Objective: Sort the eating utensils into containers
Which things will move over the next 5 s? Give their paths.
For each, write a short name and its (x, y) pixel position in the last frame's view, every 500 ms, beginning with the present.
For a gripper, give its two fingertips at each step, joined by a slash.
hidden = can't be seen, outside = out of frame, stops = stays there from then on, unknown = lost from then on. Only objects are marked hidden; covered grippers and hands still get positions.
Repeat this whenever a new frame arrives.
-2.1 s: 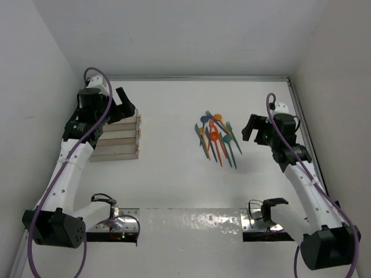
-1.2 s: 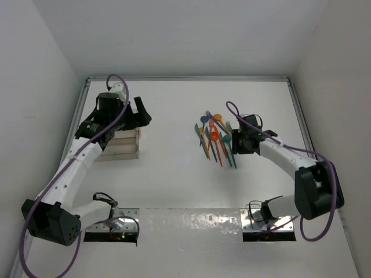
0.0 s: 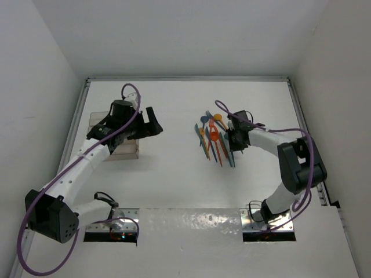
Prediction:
teal spoon: (230, 149) (219, 134) (206, 132) (205, 132) (191, 130) (130, 125) (114, 143) (113, 155) (114, 160) stops
robot's left gripper: (144, 132)/(162, 129) (179, 132)/(193, 131) (200, 128)/(210, 129) (204, 128)/(209, 128) (202, 125)/(203, 125) (124, 120)/(125, 119) (106, 143)/(106, 141) (108, 154)/(108, 150) (106, 155)/(109, 138) (106, 142)/(115, 126) (131, 132)/(147, 123)
robot's right gripper: (231, 150)/(232, 150) (220, 130)/(220, 130) (207, 136)/(208, 135) (205, 135)/(206, 135) (200, 137)/(211, 132) (208, 138)/(224, 134) (212, 142)/(228, 138) (213, 145)/(229, 140) (219, 145)/(227, 143) (218, 156)/(222, 155) (216, 151)/(220, 150)

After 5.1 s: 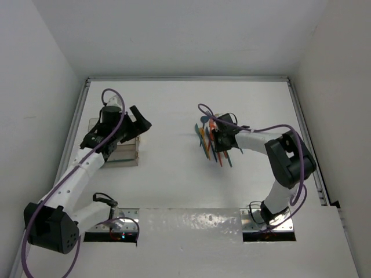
red-orange spoon: (217, 148) (216, 142) (213, 136) (212, 138) (176, 132) (140, 137) (112, 152) (114, 160) (115, 157) stops
robot's left gripper: (135, 132)/(151, 124) (170, 136)/(185, 133) (202, 131)/(214, 131) (210, 130)/(214, 129) (196, 128)/(198, 127) (115, 133)/(115, 130) (100, 152)/(101, 150) (104, 162)/(107, 149) (103, 151)/(109, 135) (139, 130)/(156, 123) (151, 134)/(169, 131)
robot's right gripper: (216, 150)/(219, 149) (217, 142)/(217, 142) (212, 137)/(213, 137) (211, 138)/(212, 138) (208, 139)/(217, 136) (210, 141)/(221, 138) (211, 143)/(222, 140) (211, 144)/(223, 140) (214, 145)/(221, 143) (215, 141)/(220, 140) (218, 118)/(221, 117)

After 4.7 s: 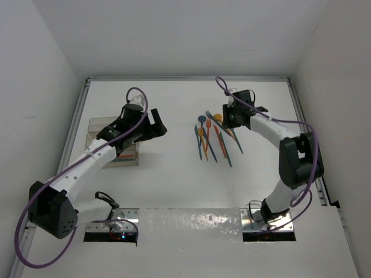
yellow-orange spoon: (225, 127) (225, 127) (224, 126) (224, 125) (220, 119) (211, 127) (209, 133) (209, 134) (159, 134) (124, 148) (114, 154)
robot's left gripper: (148, 134)/(165, 129) (152, 135)/(169, 132) (154, 138)/(171, 135) (158, 138)/(174, 136) (170, 133)/(184, 131) (197, 143)/(209, 143) (204, 140)/(212, 139) (213, 139)/(214, 139) (168, 135)/(169, 134) (113, 144)/(113, 142) (111, 156)/(112, 154)
robot's right gripper: (222, 125)/(226, 124) (219, 121)/(222, 120) (221, 122)/(224, 121) (222, 119)/(222, 119) (222, 106)/(223, 106) (206, 125)/(207, 125) (206, 123)/(207, 123) (208, 127)/(209, 127) (208, 124)/(223, 122) (209, 131)/(224, 129) (210, 133)/(226, 131)

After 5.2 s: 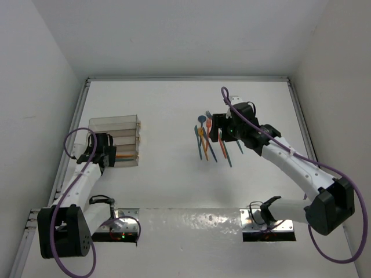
blue spoon: (202, 129) (202, 129) (202, 129) (202, 129) (202, 124) (202, 111) (199, 108) (194, 126) (185, 125) (145, 130) hidden
robot's left gripper: (112, 158)/(113, 151) (111, 154)/(115, 138) (111, 138)/(124, 126) (123, 134)/(140, 128) (127, 135)/(143, 130) (141, 130)/(155, 127) (171, 132)/(182, 131) (194, 135)/(201, 134) (196, 133)/(197, 132) (142, 140)/(143, 139) (113, 154)/(113, 152)
robot's right gripper: (210, 134)/(226, 133) (212, 134)/(217, 133) (201, 125)/(206, 124) (200, 124)/(205, 124) (203, 121)/(204, 121) (203, 108)/(204, 107) (198, 104)/(198, 103) (192, 118)/(192, 118) (193, 118)/(199, 117) (209, 127)/(225, 125) (210, 135)/(226, 133)

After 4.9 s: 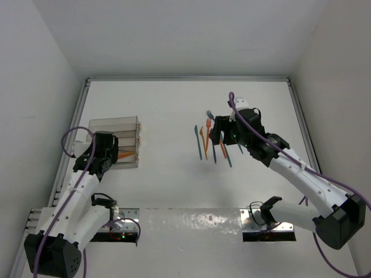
teal knife: (198, 142) (198, 142) (198, 142) (198, 142) (198, 142) (198, 142) (197, 142) (192, 143) (174, 141) (140, 127) (113, 137)
robot's left gripper: (115, 150)/(115, 148) (114, 156)/(114, 152) (115, 156)/(116, 144) (158, 123)/(170, 115) (188, 145)/(201, 143) (192, 147)/(202, 146) (192, 148)/(199, 147) (192, 149)/(194, 149) (175, 142)/(177, 142) (140, 130)/(141, 128) (115, 140)/(115, 138)
robot's right gripper: (210, 134)/(226, 132) (210, 136)/(226, 134) (211, 136)/(227, 134) (215, 141)/(224, 140) (224, 144)/(232, 143) (230, 151)/(239, 150) (232, 153)/(242, 152) (232, 155)/(241, 154) stops

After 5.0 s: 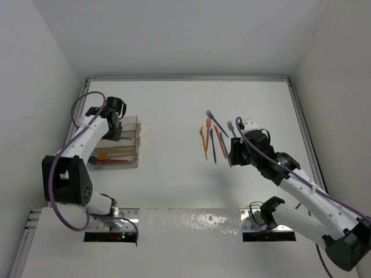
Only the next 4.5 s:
blue knife: (213, 145) (213, 145) (213, 145) (213, 145) (213, 145) (214, 145) (215, 142) (211, 128) (208, 130) (198, 128)
robot's left gripper: (115, 139)/(116, 137) (112, 142)/(112, 140) (118, 140)/(118, 134) (120, 137)/(125, 122) (134, 131)/(149, 120) (140, 135)/(157, 127) (156, 133)/(172, 129) (193, 136)/(207, 134) (205, 131)/(213, 128) (207, 127)/(208, 127)
robot's right gripper: (229, 155)/(239, 153) (229, 155)/(239, 153) (228, 155)/(240, 153) (225, 154)/(233, 153) (220, 159)/(227, 158) (214, 156)/(218, 155) (218, 152)/(218, 152) (214, 138)/(214, 138) (213, 141)/(213, 141) (211, 144)/(217, 143)

